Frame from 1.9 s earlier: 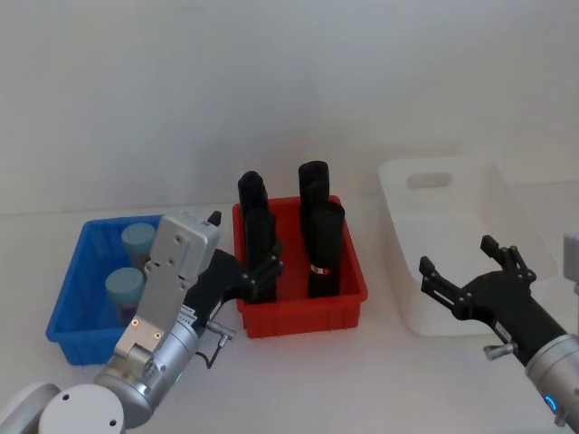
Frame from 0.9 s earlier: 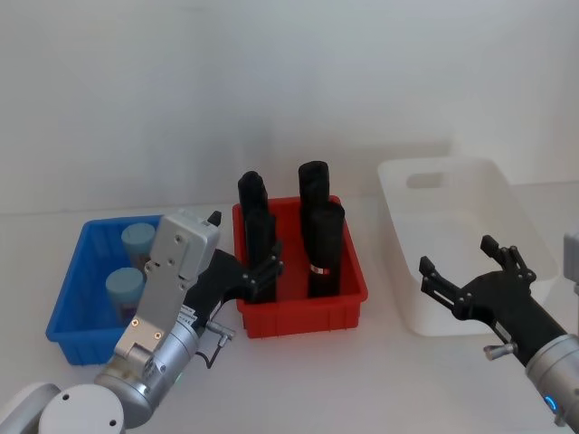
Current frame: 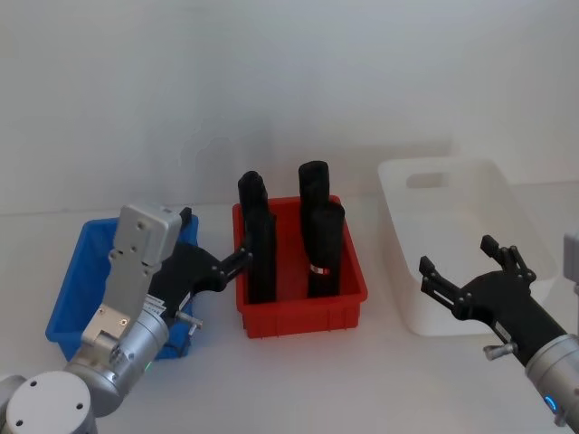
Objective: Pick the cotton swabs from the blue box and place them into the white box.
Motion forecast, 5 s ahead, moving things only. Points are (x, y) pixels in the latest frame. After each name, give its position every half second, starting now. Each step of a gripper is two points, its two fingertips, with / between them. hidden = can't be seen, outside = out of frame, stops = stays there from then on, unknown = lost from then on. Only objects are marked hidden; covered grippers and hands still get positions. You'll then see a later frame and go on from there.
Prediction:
cotton swab jar with light blue lid: (128, 297) (128, 297) (128, 297) (128, 297) (128, 297) (128, 296) (130, 295) (131, 294) (134, 284) (143, 255) (174, 234)
robot's left gripper: (187, 217)/(245, 241) (147, 226)/(202, 245) (116, 241)/(168, 255) (104, 251)/(155, 263) (98, 262)/(148, 274) (101, 271)/(150, 283) (100, 279)/(148, 290) (110, 281)/(141, 288) (112, 270)/(144, 278) (122, 236)/(154, 248) (153, 209)/(184, 227)

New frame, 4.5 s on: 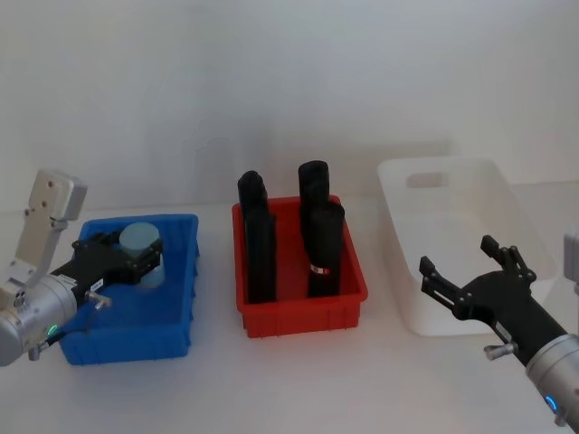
cotton swab jar with light blue lid: (143, 255) (174, 234) (222, 230) (268, 240) (288, 246) (294, 248) stops
robot's left gripper: (122, 236)/(154, 248) (153, 209)/(184, 227) (203, 201)/(230, 225) (258, 208)/(282, 238) (278, 212)/(300, 243) (283, 213)/(305, 245) stops
robot's right gripper: (424, 262)/(482, 241) (424, 262)/(482, 241) (424, 262)/(482, 241) (424, 262)/(482, 241) (408, 269)/(465, 243) (376, 287)/(427, 250) (350, 305)/(393, 254) (330, 297)/(371, 243) (310, 297)/(347, 244) (295, 296)/(330, 243) (286, 277)/(314, 235)

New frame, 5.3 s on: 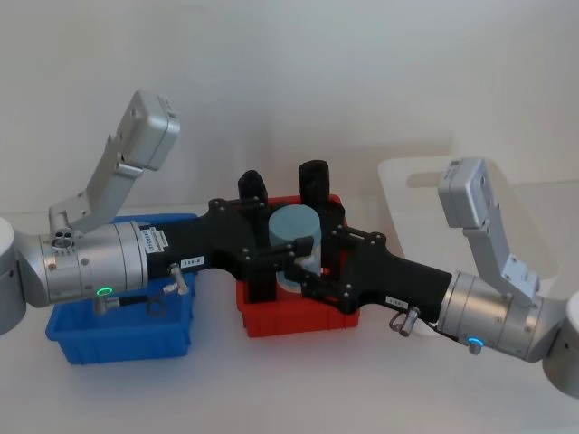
cotton swab jar with light blue lid: (295, 248) (296, 246) (297, 244) (347, 234) (398, 224) (449, 214) (498, 216) (478, 241) (433, 276) stops
robot's right gripper: (287, 268)/(308, 236) (284, 265)/(305, 233) (288, 264)/(310, 232) (321, 258)/(344, 231) (376, 242)/(403, 219) (431, 225)/(462, 209) (483, 221)/(516, 211) (502, 226)/(537, 220) (484, 219)/(535, 209) (475, 202)/(526, 190) (473, 195)/(524, 182)

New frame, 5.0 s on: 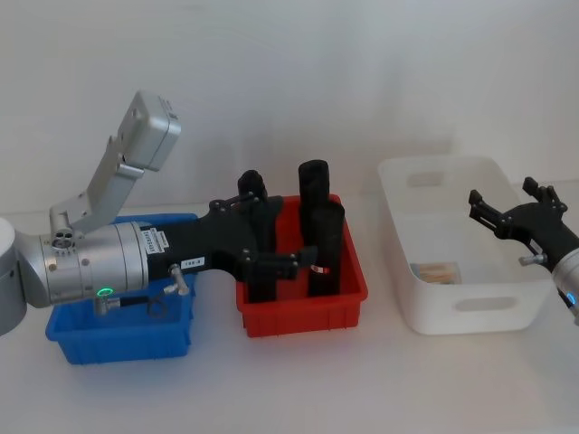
robot's left gripper: (279, 207)/(311, 255) (275, 208)/(311, 254) (265, 209)/(308, 252) (253, 211)/(301, 250) (238, 214)/(291, 248) (220, 219)/(278, 247) stops
robot's right gripper: (473, 195)/(524, 182) (462, 208)/(515, 194) (445, 231)/(499, 214) (431, 252)/(488, 232) (424, 262)/(483, 241) (424, 262)/(483, 241) (423, 262)/(482, 241) (407, 264)/(463, 239) (368, 259)/(418, 231) (335, 256)/(379, 226) (310, 254)/(351, 224)

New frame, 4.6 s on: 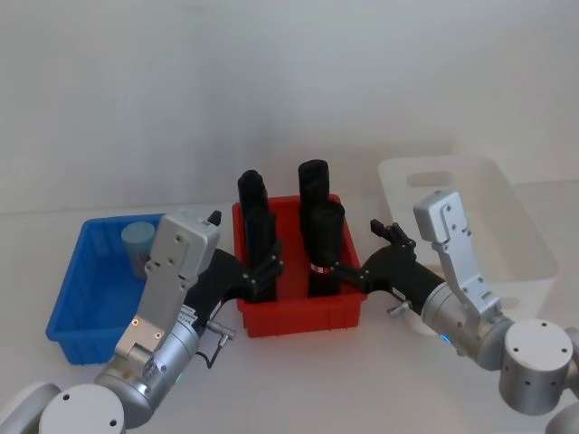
cotton swab jar with light blue lid: (434, 277) (434, 277) (434, 277) (434, 277) (434, 277) (434, 277) (434, 277) (434, 277) (434, 277) (430, 263) (427, 252)
black roll of bags with red label: (325, 250) (325, 250) (325, 250) (321, 242) (323, 228) (344, 191) (375, 185) (413, 202) (451, 218) (460, 258) (467, 289)
robot's right gripper: (328, 256)/(372, 226) (306, 252)/(347, 223) (298, 245)/(337, 218) (300, 237)/(322, 222) (302, 213)/(323, 200) (321, 171)/(345, 158) (370, 149)/(397, 137) (419, 150)/(447, 140) (436, 159)/(473, 148) (433, 165)/(488, 147) (434, 165)/(489, 147)

